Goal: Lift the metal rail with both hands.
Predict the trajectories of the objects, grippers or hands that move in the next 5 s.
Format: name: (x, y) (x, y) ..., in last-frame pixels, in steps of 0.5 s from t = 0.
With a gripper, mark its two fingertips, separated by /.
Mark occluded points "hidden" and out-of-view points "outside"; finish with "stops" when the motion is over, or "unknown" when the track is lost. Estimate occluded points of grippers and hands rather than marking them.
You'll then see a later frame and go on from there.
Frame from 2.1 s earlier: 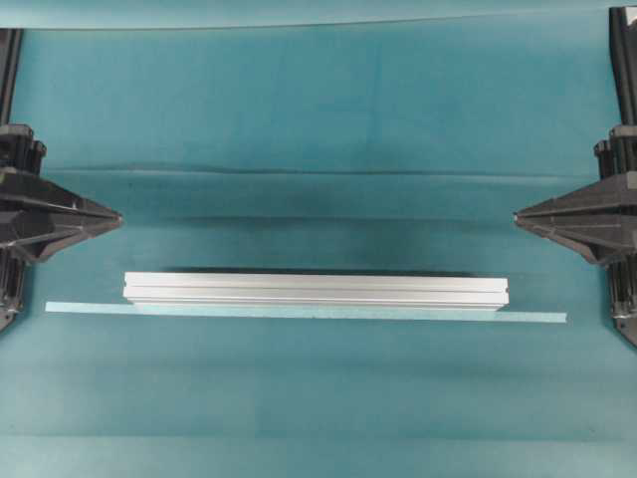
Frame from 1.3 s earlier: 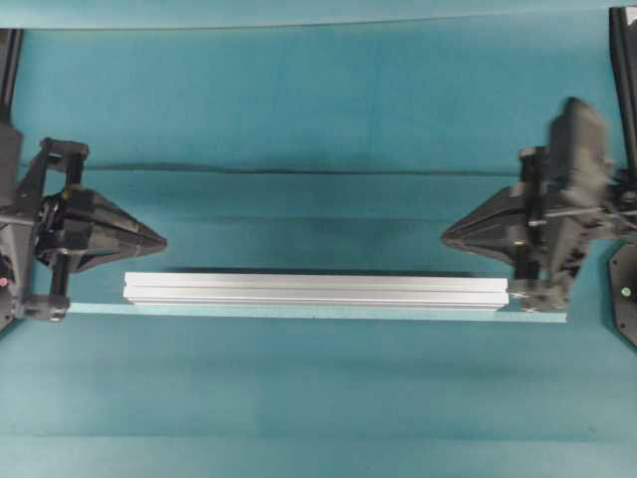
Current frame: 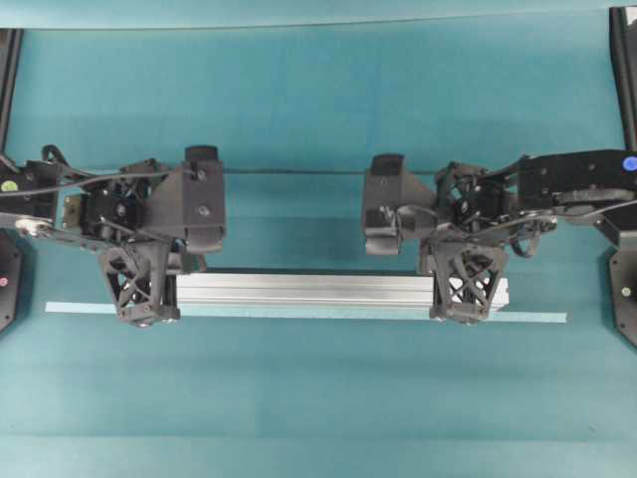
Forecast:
silver metal rail: (316, 291) (316, 291) (316, 291) (316, 291) (316, 291) (316, 291) (316, 291) (316, 291) (315, 289) (315, 282) (320, 273)
robot's left gripper: (220, 259)/(219, 275) (226, 234)/(227, 302) (228, 241)/(229, 307) (230, 249)/(230, 313) (237, 256)/(236, 317) (238, 259)/(239, 318) (236, 259)/(236, 318) (238, 282)/(238, 305) (237, 281)/(237, 304) (234, 273)/(234, 296) (234, 262)/(234, 287)
robot's right gripper: (416, 276)/(416, 272) (404, 312)/(406, 257) (404, 317)/(407, 254) (406, 321)/(409, 261) (413, 329)/(415, 269) (412, 330)/(415, 272) (409, 328)/(412, 271) (409, 312)/(410, 287) (409, 312)/(411, 287) (410, 303)/(412, 278) (422, 298)/(424, 271)

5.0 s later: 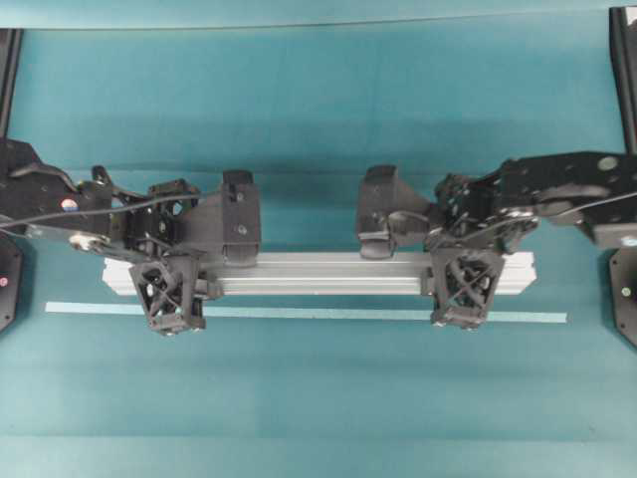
silver metal rail: (320, 274) (321, 261) (322, 245) (325, 225) (322, 207) (323, 197) (323, 197) (321, 214) (319, 230) (313, 248) (316, 260)
robot's left gripper: (234, 262)/(234, 287) (228, 247)/(229, 274) (220, 229)/(221, 258) (218, 205)/(219, 236) (214, 186)/(215, 220) (214, 179)/(216, 214) (214, 178)/(216, 212) (212, 188)/(214, 221) (221, 222)/(222, 250) (231, 241)/(232, 267) (236, 252)/(236, 277)
robot's right gripper: (422, 298)/(424, 271) (438, 289)/(440, 260) (443, 280)/(445, 249) (461, 262)/(463, 228) (468, 252)/(470, 217) (466, 244)/(469, 207) (464, 238)/(467, 202) (460, 238)/(463, 202) (435, 255)/(438, 224) (415, 275)/(417, 247) (414, 284)/(417, 257)

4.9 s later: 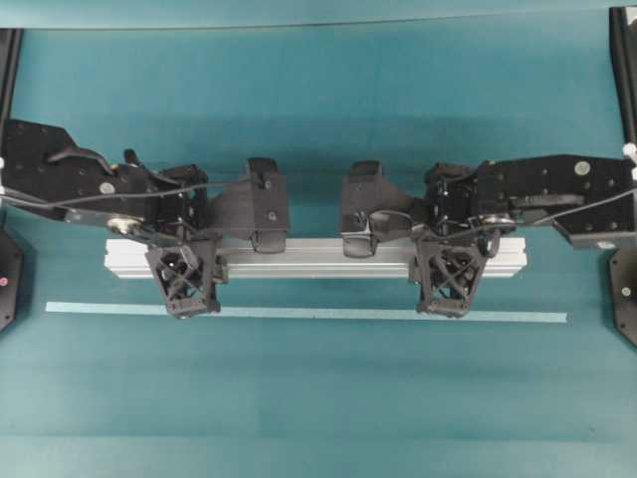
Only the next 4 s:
silver metal rail: (316, 258) (319, 269) (314, 282) (315, 284) (316, 287) stops
robot's left gripper: (234, 249)/(235, 274) (239, 263)/(239, 286) (236, 272)/(236, 295) (238, 274)/(238, 297) (239, 277)/(239, 300) (239, 280)/(239, 303) (245, 281)/(245, 304) (245, 277)/(245, 312) (249, 261)/(247, 321)
robot's right gripper: (414, 281)/(416, 254) (413, 290)/(415, 264) (404, 303)/(406, 277) (408, 308)/(409, 283) (407, 310)/(409, 284) (408, 311)/(409, 286) (406, 311)/(407, 286) (402, 331)/(406, 276) (390, 324)/(395, 264)

